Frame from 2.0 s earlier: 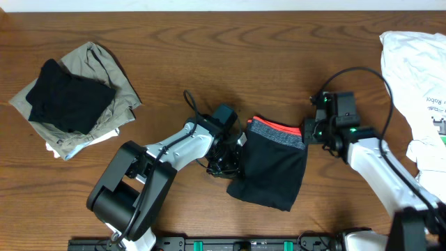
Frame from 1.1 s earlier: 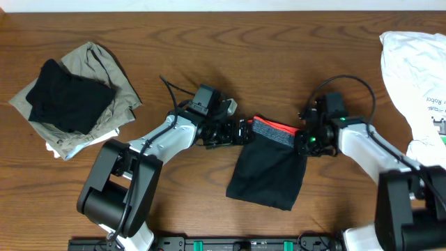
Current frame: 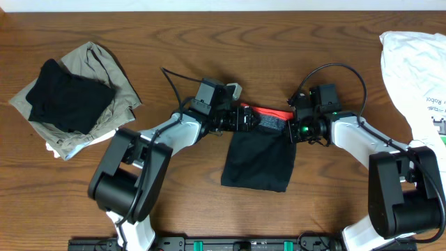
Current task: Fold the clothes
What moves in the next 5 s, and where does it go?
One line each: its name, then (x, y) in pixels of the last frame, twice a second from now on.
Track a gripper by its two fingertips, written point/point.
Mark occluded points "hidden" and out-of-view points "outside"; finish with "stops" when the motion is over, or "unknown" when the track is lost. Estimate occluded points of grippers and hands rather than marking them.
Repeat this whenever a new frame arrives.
black shorts with red waistband: (261, 149) (261, 149) (241, 143) (184, 122) (138, 95) (105, 85) (82, 84) (69, 88) (70, 93) stops
robot's left gripper: (237, 119)/(260, 121) (250, 123)/(255, 123) (235, 119)/(236, 119) (166, 92)/(168, 92) (122, 65)/(124, 65) (76, 51)/(78, 51) (32, 66)/(35, 65) (8, 82)/(33, 66) outside/(21, 73) (93, 49)/(128, 42) (128, 69)/(162, 65)
robot's right gripper: (284, 134)/(285, 134) (284, 134)/(285, 134) (297, 139)/(302, 138) (317, 120)/(323, 119) (317, 121)/(324, 120) (317, 122)/(324, 121) (317, 122)/(325, 121) (317, 123)/(326, 122) (315, 124)/(328, 122) (303, 109)/(338, 105) (304, 99)/(340, 95)

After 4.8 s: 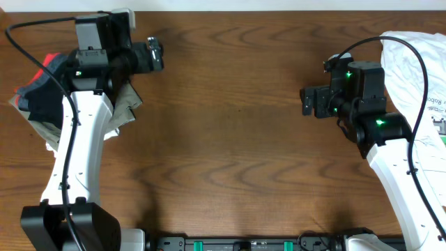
robot's left gripper: (127, 50)/(162, 48) (115, 68)/(155, 68) (125, 119)/(165, 126) (126, 124)/(166, 130) (126, 124)/(166, 130) (126, 124)/(166, 130) (126, 124)/(166, 130) (126, 124)/(166, 130) (126, 124)/(166, 130) (126, 124)/(166, 130) (119, 140)/(161, 146)
robot's right gripper: (302, 91)/(338, 86) (324, 109)/(366, 107) (333, 148)/(373, 150) (332, 166)/(372, 169) (334, 166)/(374, 169) (341, 172)/(383, 175) (331, 138)/(369, 140) (318, 142)/(357, 138) stops

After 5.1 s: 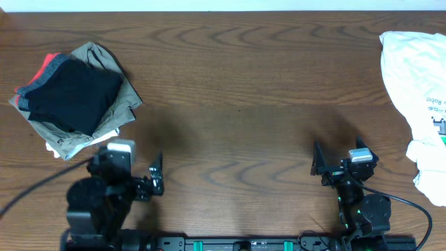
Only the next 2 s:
robot's left gripper: (120, 148)/(161, 154) (127, 145)/(165, 148) (123, 140)/(161, 142) stops

